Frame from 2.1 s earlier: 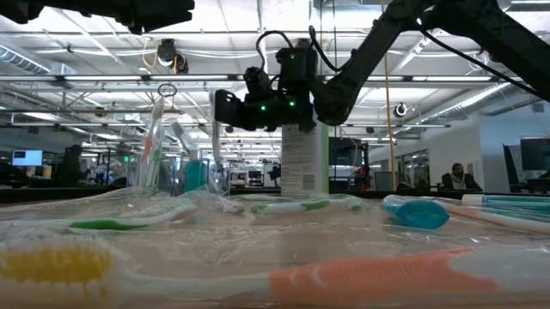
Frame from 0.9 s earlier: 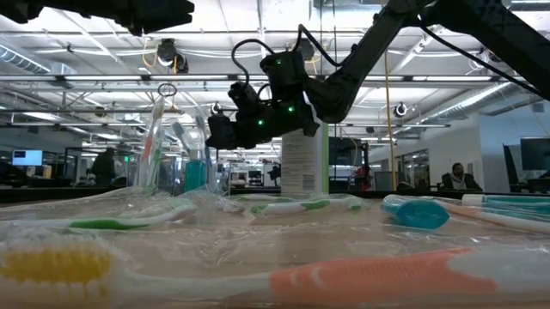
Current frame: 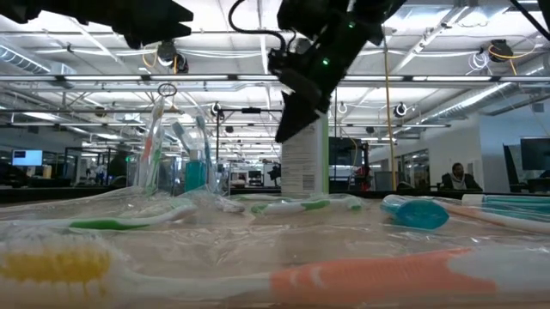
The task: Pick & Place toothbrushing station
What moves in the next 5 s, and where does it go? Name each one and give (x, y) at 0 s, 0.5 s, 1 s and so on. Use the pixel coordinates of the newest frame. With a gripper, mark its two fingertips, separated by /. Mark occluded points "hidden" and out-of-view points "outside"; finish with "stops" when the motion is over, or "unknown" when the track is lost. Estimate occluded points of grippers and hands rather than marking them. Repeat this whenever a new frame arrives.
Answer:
wrapped green and white toothbrush: (93, 220) (93, 220) (93, 220) (93, 220) (93, 221) (91, 213) (98, 192) (120, 155) (163, 107) (172, 123) (161, 137)
robot's left gripper: (192, 30)/(194, 16) (186, 25)/outside (191, 98)/(175, 74) (170, 184)/(160, 165) (173, 223)/(173, 209) (168, 228)/(162, 224) (179, 193)/(177, 190) (188, 100)/(188, 100) (171, 48)/(172, 48) (175, 75)/(176, 75) (166, 100)/(167, 101)
robot's right gripper: (281, 142)/(284, 142) (311, 170)/(312, 169) (308, 169)/(309, 168) (307, 169)/(308, 167) (292, 160)/(295, 160) stops

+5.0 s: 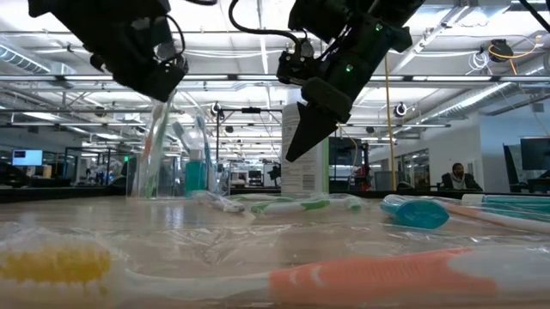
wrapped green and white toothbrush: (161, 137) (155, 147) stops
small blue mouthwash bottle: (414, 211) (414, 211) (414, 211) (414, 211) (414, 211) (414, 211) (414, 211) (415, 210) (422, 205) (431, 213) (432, 214)
robot's left gripper: (166, 100)/(167, 101) (145, 124)/(145, 124) (139, 130)/(144, 133) (126, 133)/(133, 137) (127, 116)/(134, 116) (130, 114)/(138, 114) stops
robot's right gripper: (291, 158)/(293, 158) (291, 158)/(293, 158) (291, 158)/(293, 158) (306, 131)/(306, 132) (309, 89)/(311, 96) (331, 126)/(335, 137) (378, 170)/(388, 182) (390, 174)/(402, 188) (402, 184)/(423, 202) (391, 187)/(413, 205) (391, 195)/(415, 215)

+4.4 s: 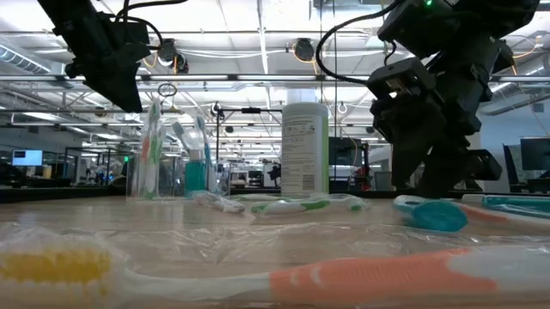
small blue mouthwash bottle: (431, 213) (432, 214) (433, 214) (435, 214) (429, 214) (427, 214) (416, 213) (404, 213) (362, 196) (310, 150) (296, 134)
robot's left gripper: (132, 111)/(141, 112) (133, 111)/(141, 112) (133, 111)/(141, 112) (133, 111)/(141, 111) (136, 109)/(145, 109) (143, 107)/(151, 106) (145, 105)/(154, 105) (145, 106)/(153, 105) (145, 105)/(154, 105) (200, 73)/(205, 61) (262, 111)/(266, 95)
robot's right gripper: (397, 184)/(419, 203) (400, 202)/(423, 219) (379, 179)/(383, 196) (422, 185)/(388, 185) (421, 188)/(387, 183) (422, 194)/(386, 181) (425, 224)/(387, 206) (417, 224)/(397, 215) (367, 185)/(353, 172) (313, 131)/(306, 118) (312, 131)/(305, 119)

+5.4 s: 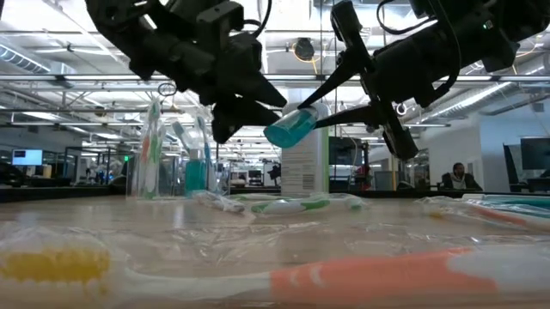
small blue mouthwash bottle: (292, 126) (290, 124) (288, 121) (283, 116) (278, 112) (277, 112) (271, 99) (244, 65) (199, 64) (189, 98) (180, 130)
robot's left gripper: (280, 120)/(282, 103) (291, 107)/(290, 87) (292, 108)/(292, 90) (290, 110)/(290, 91) (289, 112)/(290, 95) (290, 111)/(290, 99) (287, 109)/(287, 97) (252, 55)/(253, 48) (206, 63)/(209, 60) (194, 101)/(198, 98) (186, 128)/(192, 127)
robot's right gripper: (308, 125)/(302, 111) (303, 119)/(297, 105) (303, 119)/(297, 106) (297, 109)/(291, 96) (293, 104)/(288, 92) (295, 108)/(289, 91) (307, 108)/(301, 89) (310, 92)/(313, 78) (276, 88)/(277, 90) (278, 98)/(280, 99) (278, 98)/(280, 99)

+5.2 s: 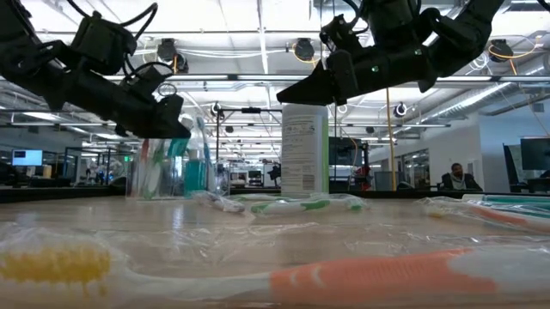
wrapped blue and white toothbrush: (207, 153) (208, 153) (211, 154) (215, 156) (219, 157) stops
small blue mouthwash bottle: (180, 138) (181, 142) (180, 148) (178, 155) (176, 162) (178, 173) stops
robot's left gripper: (185, 136)/(191, 135) (191, 130)/(197, 130) (183, 152)/(190, 152) (183, 156)/(190, 156) (182, 157)/(189, 158) (180, 157)/(191, 159) (180, 149)/(190, 151) (184, 120)/(193, 119) (190, 89)/(196, 83) (196, 80)/(196, 73) (198, 129)/(202, 115)
robot's right gripper: (278, 98)/(280, 99) (278, 97)/(280, 99) (278, 98)/(280, 99) (278, 98)/(280, 99) (278, 98)/(280, 99) (278, 98)/(280, 99) (278, 98)/(280, 99) (278, 98)/(280, 99) (279, 103)/(281, 103) (293, 134)/(292, 133) (296, 140)/(296, 139)

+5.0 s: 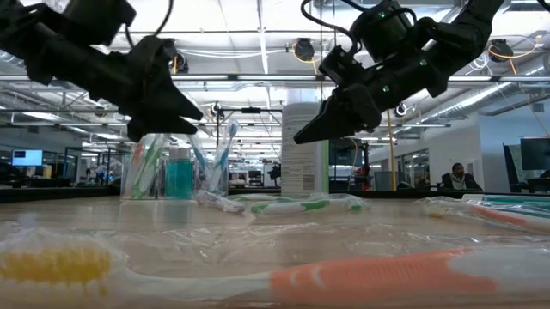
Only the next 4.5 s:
wrapped grey and white toothbrush: (218, 202) (218, 202) (218, 202) (224, 201) (233, 184) (252, 126) (286, 84) (295, 93) (297, 103) (297, 103)
robot's left gripper: (198, 129)/(202, 115) (207, 100)/(211, 89) (182, 76)/(186, 65) (179, 80)/(184, 69) (179, 80)/(184, 70) (178, 83)/(178, 76) (188, 80)/(191, 67) (235, 86)/(241, 71) (248, 77)/(253, 61) (250, 81)/(257, 66)
robot's right gripper: (296, 140)/(296, 139) (267, 104)/(271, 110) (212, 171)/(222, 172) (216, 209)/(225, 208) (220, 192)/(221, 192) (229, 112)/(229, 112) (272, 62)/(272, 62) (280, 86)/(280, 85) (280, 94)/(281, 93) (280, 94)/(281, 93)

